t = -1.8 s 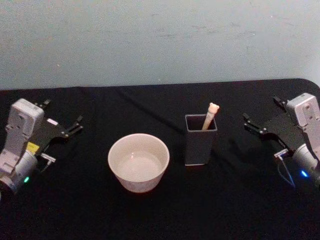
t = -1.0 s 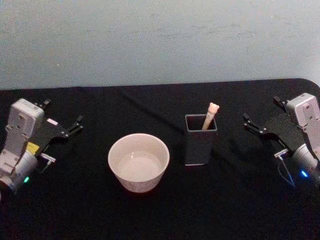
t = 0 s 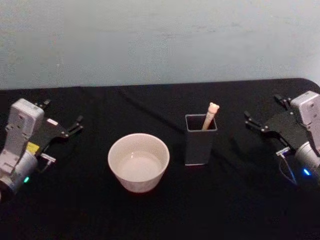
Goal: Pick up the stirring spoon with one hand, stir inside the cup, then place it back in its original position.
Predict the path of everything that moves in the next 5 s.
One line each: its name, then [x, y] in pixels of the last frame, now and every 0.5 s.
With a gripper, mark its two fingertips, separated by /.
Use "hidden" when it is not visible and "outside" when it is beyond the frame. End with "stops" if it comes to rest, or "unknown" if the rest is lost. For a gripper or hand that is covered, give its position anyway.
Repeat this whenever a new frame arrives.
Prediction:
robot's right gripper: [248, 114]/[277, 98] [243, 115]/[270, 98] [219, 126]/[243, 106] [206, 116]/[229, 100] [204, 113]/[225, 99] [201, 116]/[222, 102] [201, 116]/[222, 103] [203, 114]/[219, 104] [209, 111]/[215, 107] [210, 111]/[214, 108] [210, 107]/[214, 104]

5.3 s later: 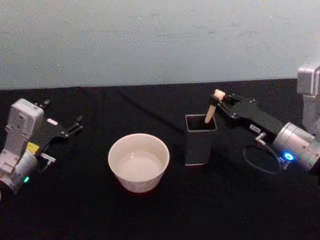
metal spoon with beige bear handle: [206, 121] [209, 97] [202, 81] [170, 104] [152, 133] [143, 151] [137, 153] [142, 150] [147, 147] [142, 141] [134, 128]
robot's right gripper: [214, 98]/[218, 95] [220, 72]/[225, 69] [216, 56]/[221, 54] [175, 81]/[180, 78] [153, 112]/[157, 107] [139, 133]/[143, 127] [129, 131]/[133, 125] [141, 110]/[145, 105] [145, 122]/[149, 116] [126, 128]/[130, 122] [124, 107]/[128, 102]

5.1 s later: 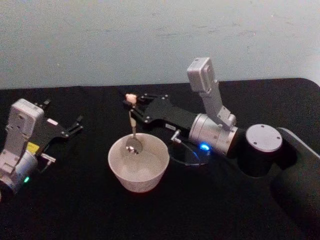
metal spoon with beige bear handle: [133, 125] [135, 138] [138, 152] [130, 144] [142, 132] [141, 142] [135, 157] [138, 139] [147, 138] [159, 119] [174, 95]
robot's right gripper: [128, 102]/[132, 97] [145, 107]/[149, 102] [136, 131]/[139, 125] [123, 121]/[127, 115] [137, 106]/[142, 101] [143, 123]/[148, 118] [128, 135]/[132, 129] [131, 114]/[135, 109] [144, 114]/[149, 109] [147, 104]/[152, 99] [181, 64]/[187, 62]

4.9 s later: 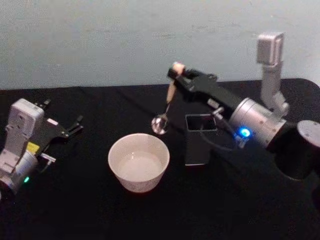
metal spoon with beige bear handle: [168, 100] [199, 79] [212, 89] [209, 101] [205, 112] [205, 121] [205, 123] [205, 125] [206, 127] [206, 130] [206, 130]
robot's right gripper: [172, 72]/[178, 69] [211, 49]/[216, 48] [226, 59]/[231, 57] [216, 74]/[221, 72] [209, 90]/[215, 88] [209, 99]/[214, 98] [209, 104]/[214, 102] [209, 104]/[214, 102] [208, 103]/[214, 101] [202, 105]/[219, 99] [199, 106]/[222, 98]

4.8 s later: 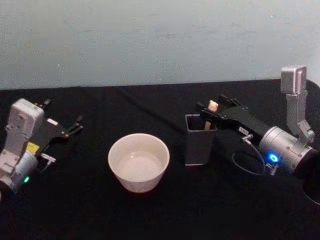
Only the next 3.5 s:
robot's right gripper: [199, 106]/[222, 98] [204, 93]/[228, 85] [232, 78]/[263, 70] [237, 117]/[266, 110] stops

